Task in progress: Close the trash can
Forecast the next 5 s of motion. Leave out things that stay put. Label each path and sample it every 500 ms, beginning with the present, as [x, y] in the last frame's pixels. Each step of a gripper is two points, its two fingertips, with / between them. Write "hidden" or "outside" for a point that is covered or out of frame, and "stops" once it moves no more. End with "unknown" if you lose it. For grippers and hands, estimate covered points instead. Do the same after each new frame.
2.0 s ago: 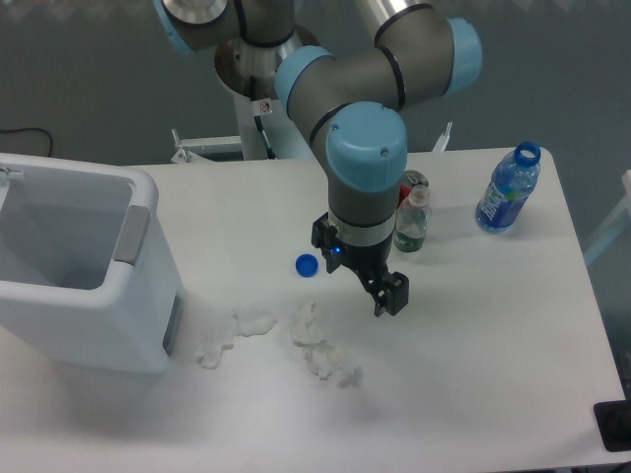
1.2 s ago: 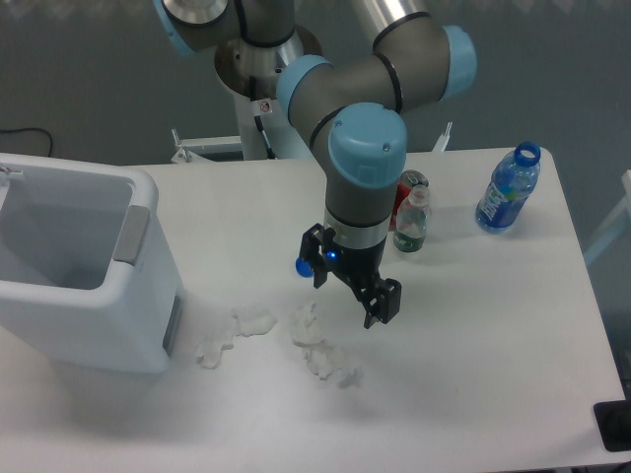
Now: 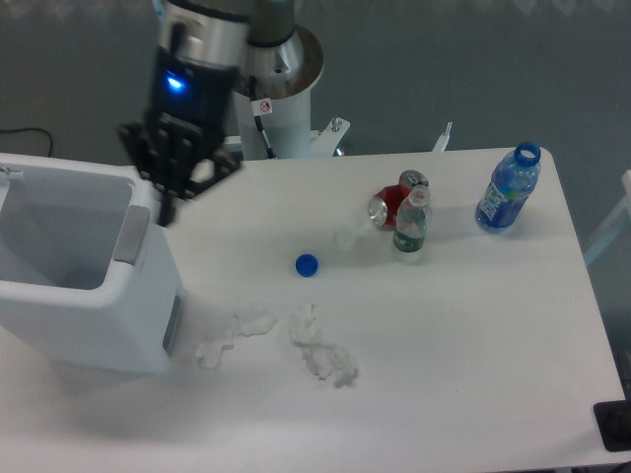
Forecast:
white trash can lid: hidden hidden hidden hidden hidden hidden hidden hidden hidden [4, 185] [16, 197]
gripper: [170, 226]/[169, 226] [10, 162]/[9, 161] outside outside outside outside outside outside outside outside [34, 168]/[34, 168]

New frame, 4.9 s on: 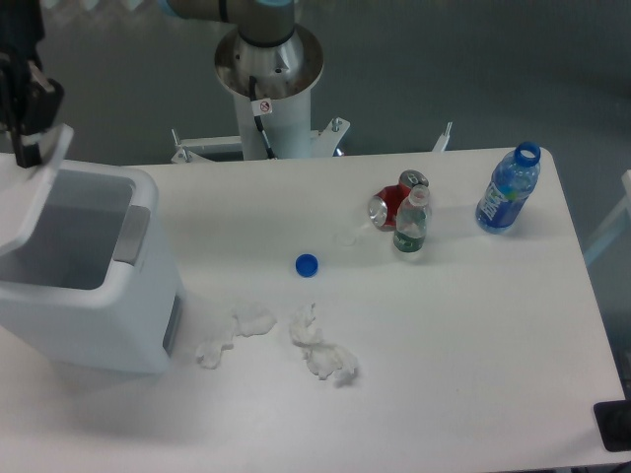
white trash can lid: [14, 195] [32, 211] [44, 221] [48, 224] stops
gripper: [27, 165]/[27, 165] [72, 187]/[72, 187] [85, 214]/[85, 214] [92, 223]/[92, 223] [97, 230]/[97, 230] [97, 233]/[97, 233] [97, 233]/[97, 233] [99, 236]/[99, 236] [118, 233]/[85, 220] [222, 246]/[154, 230] [358, 293]/[293, 275]

